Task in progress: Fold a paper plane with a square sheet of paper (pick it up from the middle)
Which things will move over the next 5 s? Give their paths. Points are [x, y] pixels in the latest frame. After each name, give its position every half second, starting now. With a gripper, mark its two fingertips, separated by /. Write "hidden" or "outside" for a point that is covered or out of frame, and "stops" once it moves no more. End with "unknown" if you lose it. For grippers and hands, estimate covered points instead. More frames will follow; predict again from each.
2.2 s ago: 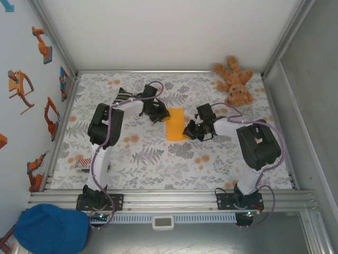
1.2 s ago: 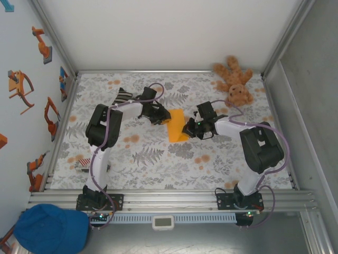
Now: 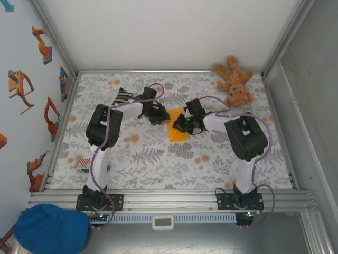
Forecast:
robot's left gripper: [169, 122]/[170, 121] [169, 122]/[170, 121] [169, 122]/[170, 121] [169, 122]/[170, 121] [169, 122]/[170, 121] [169, 122]/[170, 121] [165, 119]/[167, 118] [151, 115]/[153, 113] [162, 118]/[164, 117] [170, 125]/[170, 124] [170, 126]/[171, 126]

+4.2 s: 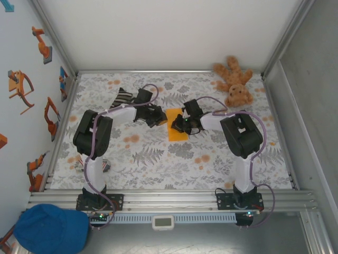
robot's left gripper: [167, 121]/[167, 121] [170, 124]/[170, 124] [170, 127]/[170, 127] [169, 127]/[169, 127] [169, 127]/[169, 127] [169, 127]/[169, 127] [169, 127]/[169, 127] [167, 122]/[169, 122] [177, 131]/[177, 131] [174, 137]/[174, 137] [176, 135]/[176, 135]

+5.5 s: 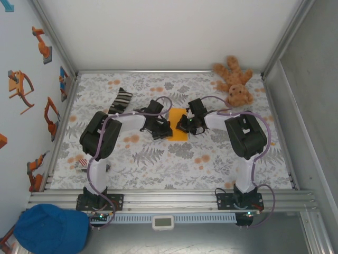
robot's left gripper: [172, 137]/[172, 137] [171, 134]/[171, 134] [172, 135]/[172, 135] [171, 135]/[171, 135] [171, 135]/[171, 135] [171, 135]/[171, 135] [171, 135]/[171, 135] [168, 122]/[172, 121] [168, 119]/[171, 117] [174, 121]/[176, 120] [169, 125]/[170, 125]
robot's right gripper: [177, 129]/[177, 129] [177, 129]/[177, 129] [177, 129]/[177, 129] [186, 123]/[186, 123] [187, 116]/[187, 116] [175, 130]/[175, 130] [187, 121]/[187, 121] [188, 115]/[192, 119] [180, 121]/[184, 124] stops

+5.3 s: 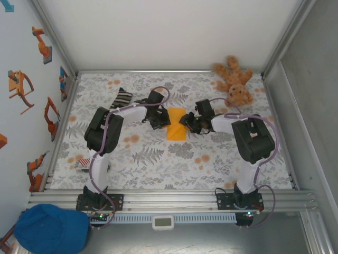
orange folded paper: [176, 124] [176, 124] [176, 124] [171, 114] [166, 103] [165, 102] [164, 102] [162, 101] [153, 112] [145, 123] [143, 125]
robot's left gripper: [169, 126]/[169, 126] [168, 126]/[169, 126] [168, 126]/[169, 125] [153, 117]/[161, 112] [155, 116]/[163, 105] [160, 105]/[164, 98] [162, 101]/[163, 100] [158, 105]/[158, 105] [140, 108]/[140, 109] [148, 123]/[154, 125] [139, 123]/[149, 118]
robot's right gripper: [180, 123]/[184, 127] [179, 123]/[182, 126] [176, 123]/[177, 124] [176, 121]/[176, 122] [169, 101]/[169, 101] [168, 95]/[168, 95] [169, 94]/[169, 95] [180, 98]/[184, 103] [194, 102]/[201, 106] [197, 103]/[204, 107] [176, 113]/[181, 115]

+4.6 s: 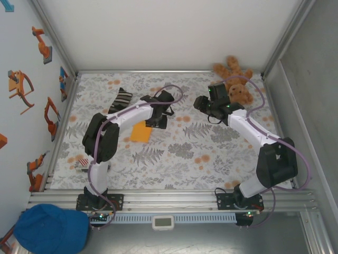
orange folded paper: [143, 125] [143, 125] [143, 125] [157, 128] [167, 129] [167, 129] [167, 128] [167, 128] [167, 127] [166, 125] [165, 123]
robot's left gripper: [153, 124]/[162, 126] [130, 123]/[141, 117] [114, 129]/[128, 119] [121, 128]/[134, 119] [144, 133]/[154, 125] [156, 139]/[162, 134] [158, 139]/[164, 135] [162, 131]/[166, 128] [162, 131]/[163, 130] [161, 127]/[161, 127] [160, 124]/[160, 124]
robot's right gripper: [197, 103]/[204, 107] [164, 117]/[168, 118] [143, 127]/[146, 127] [158, 130]/[161, 130] [171, 124]/[174, 124] [170, 130]/[172, 130] [170, 129]/[172, 130] [170, 129]/[172, 130] [169, 128]/[173, 130] [177, 120]/[187, 119] [160, 138]/[168, 130]

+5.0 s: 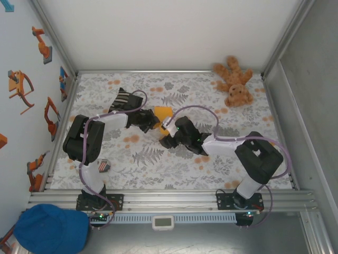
orange folded paper: [165, 123] [165, 123] [165, 123] [164, 125] [163, 127] [163, 129] stops
robot's left gripper: [160, 124]/[160, 124] [160, 125]/[160, 125] [160, 126]/[160, 126] [147, 118]/[152, 113] [158, 122]/[160, 120] [157, 124]/[159, 123] stops
robot's right gripper: [161, 138]/[168, 130] [163, 136]/[168, 129] [164, 132]/[165, 131] [161, 136]/[161, 136] [159, 138]/[159, 138] [162, 137]/[163, 137] stops

